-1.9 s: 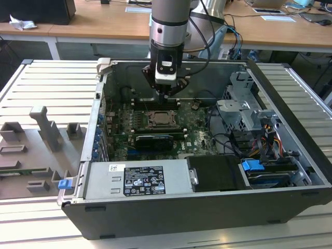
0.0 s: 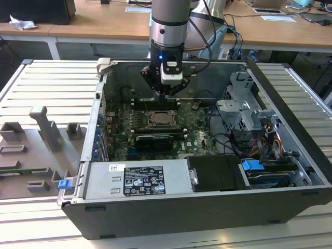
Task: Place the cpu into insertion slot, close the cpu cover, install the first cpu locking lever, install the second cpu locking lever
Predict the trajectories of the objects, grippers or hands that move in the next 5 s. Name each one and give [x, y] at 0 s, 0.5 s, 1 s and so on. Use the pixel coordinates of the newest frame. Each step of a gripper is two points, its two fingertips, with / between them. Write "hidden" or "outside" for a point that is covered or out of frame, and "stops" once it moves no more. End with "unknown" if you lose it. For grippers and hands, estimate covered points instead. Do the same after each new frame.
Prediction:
gripper: [163, 105]/[163, 105] [163, 105]/[163, 105] [163, 105]/[163, 105] [163, 105]/[163, 105] [163, 105]/[163, 105] [163, 105]/[163, 105] [163, 105]/[163, 105] [140, 106]/[140, 106] [137, 106]/[137, 106] [137, 103]/[136, 103] [137, 101]/[137, 101]

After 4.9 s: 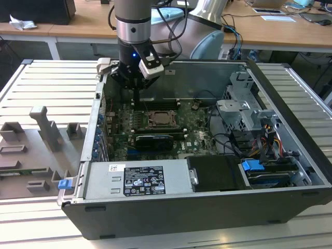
metal cpu locking lever: [146, 106] [146, 106] [146, 106] [149, 105] [153, 106] [159, 107] stops
gripper: [137, 101]/[136, 101] [138, 101]/[138, 101] [141, 101]/[141, 101] [145, 101]/[145, 101] [151, 101]/[150, 101] [155, 100]/[154, 100] [155, 101]/[155, 101] [158, 103]/[158, 103] [160, 104]/[160, 104] [161, 106]/[161, 106] [163, 106]/[163, 106]

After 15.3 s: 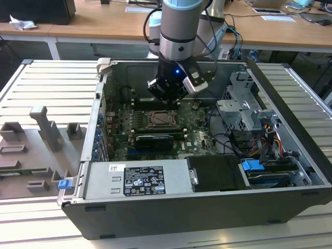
metal cpu locking lever: [162, 120] [162, 120] [162, 120] [162, 120] [162, 120] [162, 121] [161, 123] [161, 124] [161, 125] stops
gripper: [169, 111]/[169, 111] [169, 114]/[169, 114] [170, 119]/[170, 119] [169, 124]/[169, 124] [162, 124]/[162, 124] [156, 126]/[155, 126] [155, 128]/[154, 128] [154, 128]/[153, 128] [151, 128]/[151, 128] stops

